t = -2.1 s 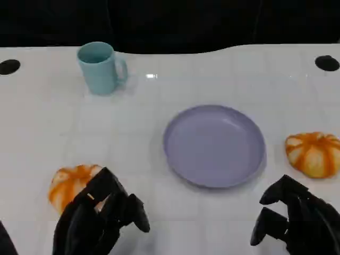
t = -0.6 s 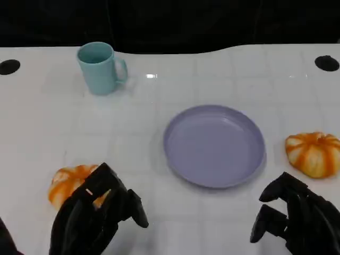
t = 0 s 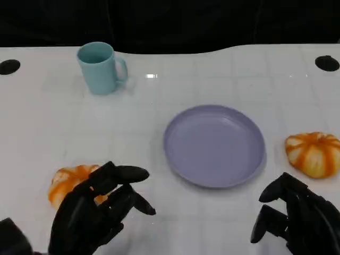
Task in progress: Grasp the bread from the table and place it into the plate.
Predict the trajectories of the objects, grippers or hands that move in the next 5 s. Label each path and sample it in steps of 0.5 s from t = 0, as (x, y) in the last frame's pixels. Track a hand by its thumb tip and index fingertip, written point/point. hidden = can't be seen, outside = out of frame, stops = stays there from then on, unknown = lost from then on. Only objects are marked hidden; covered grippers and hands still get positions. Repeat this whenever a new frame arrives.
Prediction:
orange striped bread: (80, 190) (80, 190) (80, 190) (80, 190) (82, 187) (88, 180) (95, 172) (106, 162) (120, 144) (140, 128) (157, 124)
left robot hand: (155, 214)/(149, 174) (126, 215)/(136, 145) (115, 214)/(123, 153) (103, 212)/(111, 162) (97, 208)/(104, 166) (98, 201)/(107, 161) (101, 193)/(111, 156) (110, 181)/(120, 149) (123, 164)/(132, 133) (142, 148)/(151, 117) (158, 146)/(168, 115)

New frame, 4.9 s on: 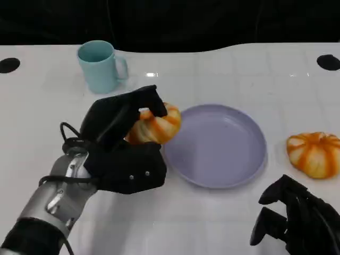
orange striped bread: (152, 125) (175, 122) (192, 124) (202, 131) (202, 142) (196, 150) stops
left robot hand: (154, 147)/(164, 115) (174, 144)/(187, 113) (190, 144)/(205, 114) (200, 147)/(216, 120) (204, 154)/(223, 114) (203, 155)/(219, 100) (200, 153)/(212, 96) (195, 157)/(205, 103) (182, 168)/(184, 134) (172, 186)/(167, 159) (164, 207)/(152, 179)

